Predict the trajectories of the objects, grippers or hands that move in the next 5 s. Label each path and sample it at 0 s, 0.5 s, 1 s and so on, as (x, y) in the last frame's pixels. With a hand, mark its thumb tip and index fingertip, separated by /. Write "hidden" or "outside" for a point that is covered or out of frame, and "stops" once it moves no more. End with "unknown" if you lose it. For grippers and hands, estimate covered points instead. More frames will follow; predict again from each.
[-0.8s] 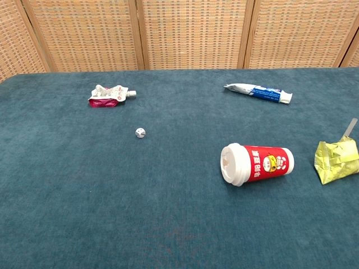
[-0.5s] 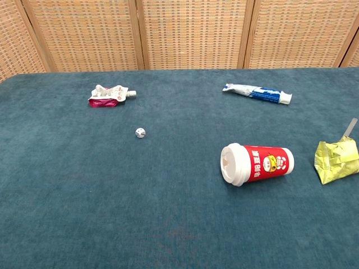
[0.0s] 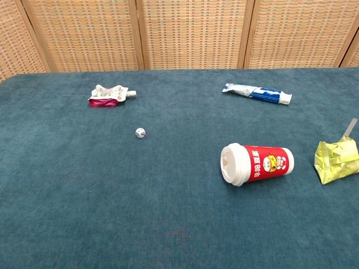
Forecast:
small white die: (140, 133) (140, 133) (140, 133) (140, 133) (140, 133) (140, 133) (140, 133) (138, 120) (133, 120) (113, 150) (84, 168)
five-fingered robot hand: outside (0, 112)/(25, 45) (84, 113)/(104, 85) (108, 125)/(128, 105) (125, 136)/(143, 121) (133, 138)/(147, 128) (138, 137)/(146, 132) (136, 124)/(145, 120) (124, 99)/(142, 84) (112, 92)/(141, 58) (81, 93)/(107, 28)

